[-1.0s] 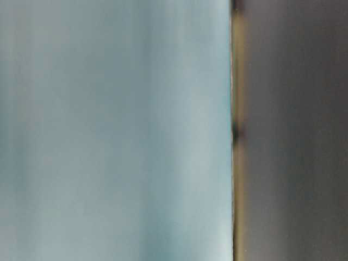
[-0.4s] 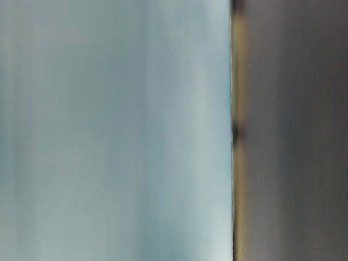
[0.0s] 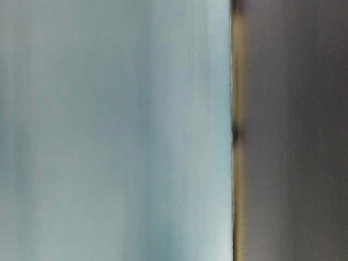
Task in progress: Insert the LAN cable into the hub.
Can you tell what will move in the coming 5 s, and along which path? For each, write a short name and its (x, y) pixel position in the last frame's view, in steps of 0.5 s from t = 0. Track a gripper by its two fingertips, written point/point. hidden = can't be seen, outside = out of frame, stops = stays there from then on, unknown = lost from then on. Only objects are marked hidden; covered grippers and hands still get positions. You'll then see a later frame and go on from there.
left gripper: outside outside outside (335, 232)/(327, 226) (345, 222)/(344, 217) (340, 222)/(331, 217) (329, 227)/(309, 219) (325, 233)/(299, 222) (328, 232)/(302, 220) (329, 233)/(303, 221) (321, 222)/(296, 212)
right gripper: outside (244, 14)/(261, 0) (244, 30)/(263, 6) (245, 30)/(264, 7) (251, 23)/(267, 1) (275, 27)/(296, 6) (303, 33)/(332, 13) (347, 54)/(347, 33) (347, 76)/(347, 65) (347, 80)/(347, 76) (335, 107)/(344, 104)

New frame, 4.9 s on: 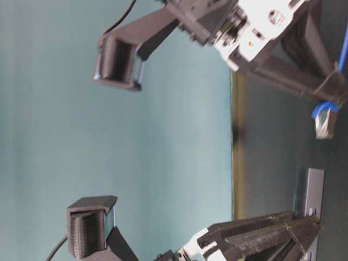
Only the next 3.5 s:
grey USB hub: (307, 221) (304, 212) (307, 212) (309, 209) (311, 207) (314, 207) (318, 210) (321, 214)
blue LAN cable: (334, 88) (324, 91) (332, 91) (334, 99) (337, 106) (338, 107) (338, 105) (337, 103)
left gripper: (321, 225)/(296, 214) (320, 213)/(294, 203) (321, 213)/(297, 203) (324, 209)/(299, 199) (327, 206)/(301, 194) (330, 206)/(304, 194) (333, 209)/(308, 198) (336, 212)/(311, 201)
right gripper: (338, 103)/(347, 100) (323, 124)/(331, 120) (333, 125)/(341, 120) (336, 127)/(344, 121) (339, 128)/(347, 123) (339, 127)/(347, 121) (338, 124)/(347, 116) (336, 120)/(347, 111)

